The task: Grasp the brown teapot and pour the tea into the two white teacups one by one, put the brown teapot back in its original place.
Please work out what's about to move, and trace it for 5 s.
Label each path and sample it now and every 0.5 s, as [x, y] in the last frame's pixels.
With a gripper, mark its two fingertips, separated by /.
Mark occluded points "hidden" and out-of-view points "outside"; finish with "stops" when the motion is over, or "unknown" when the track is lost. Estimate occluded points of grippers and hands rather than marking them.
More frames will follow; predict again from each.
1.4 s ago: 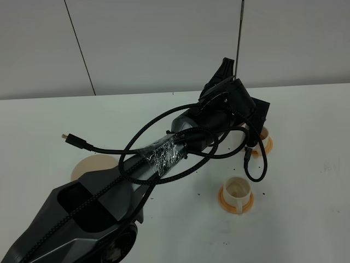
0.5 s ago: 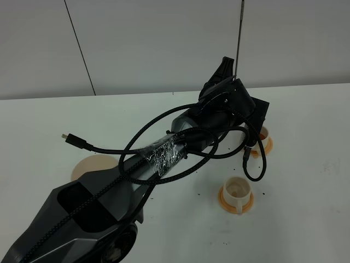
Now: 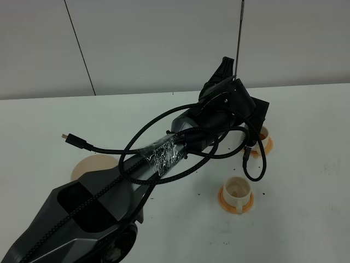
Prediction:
brown teapot: hidden hidden hidden hidden hidden hidden hidden [224, 118] [230, 113] [235, 108] [237, 103]
black robot gripper: [221, 100]/[215, 95] [222, 99]/[217, 95] [224, 99]/[219, 95] [225, 99]/[220, 94] [225, 99]/[220, 94] [221, 95]/[215, 91] [214, 102]/[208, 97] [209, 114]/[203, 110] [212, 115]/[206, 110] [215, 116]/[209, 111] [215, 114]/[209, 110]

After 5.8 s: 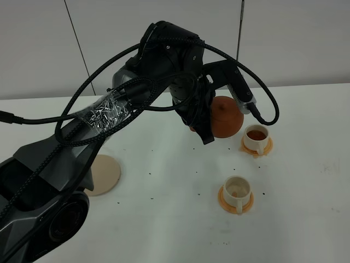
brown teapot: [221, 117] [215, 113] [220, 107] [224, 100] [233, 122] [238, 137] [236, 140] [211, 150] [198, 161] [198, 168] [199, 168]
black robot gripper: [200, 128]/[194, 123] [194, 124]/[188, 119] [198, 117]/[192, 112] [201, 110]/[195, 105] [208, 130]/[203, 124] [212, 144]/[207, 138] [210, 146]/[206, 139] [186, 153]/[182, 147] [173, 163]/[170, 156] [173, 169]/[171, 162] [175, 169]/[173, 162]

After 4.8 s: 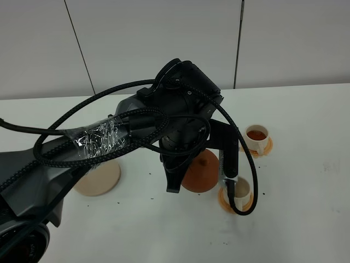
brown teapot: [199, 169] [199, 167] [205, 163] [207, 164] [209, 164] [209, 163] stops
black robot gripper: [175, 170]/[173, 163] [176, 167]/[173, 161] [181, 163]/[179, 157] [184, 163]/[182, 156] [186, 163]/[184, 156] [188, 160]/[185, 154] [189, 158]/[187, 151] [187, 156]/[185, 149] [187, 154]/[184, 147] [189, 151]/[186, 145] [191, 150]/[189, 144]

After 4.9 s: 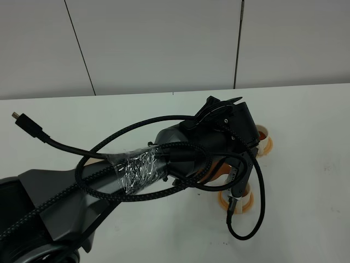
brown teapot: [209, 161] [210, 161] [212, 161] [211, 161] [210, 161] [210, 161] [211, 159] [213, 159] [214, 160] [215, 161] [217, 167]
black robot gripper: [191, 150]/[189, 144] [192, 150]/[189, 144] [194, 149]/[192, 143] [194, 149]/[191, 142] [192, 149]/[190, 142] [193, 149]/[191, 142] [196, 146]/[194, 140] [199, 145]/[197, 139] [200, 146]/[198, 139] [200, 147]/[198, 140] [200, 156]/[198, 149]

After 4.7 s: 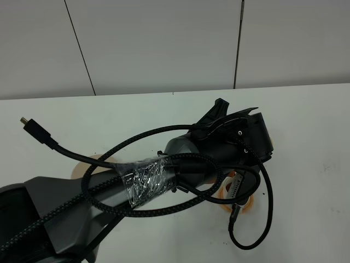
brown teapot: [215, 162] [219, 170] [221, 176] [221, 174] [214, 174] [210, 172] [197, 161] [176, 143] [148, 138] [111, 152] [89, 164]
black robot gripper: [200, 147]/[198, 141] [200, 160]/[197, 154] [199, 171]/[196, 165] [196, 175]/[193, 169] [189, 179]/[185, 173] [186, 179]/[181, 173] [173, 169]/[168, 163] [152, 154]/[147, 148] [126, 151]/[121, 146] [90, 167]/[84, 161] [68, 181]/[63, 176]

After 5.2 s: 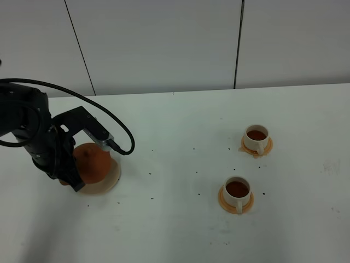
brown teapot: [88, 164] [94, 170] [94, 171] [95, 171] [94, 171] [92, 171] stops
black robot gripper: [68, 181]/[63, 176] [73, 186]/[68, 181] [74, 187]/[69, 181] [75, 187]/[69, 181] [74, 187]/[68, 181] [75, 188]/[65, 180] [76, 184]/[61, 173] [28, 153]/[13, 142] outside outside outside

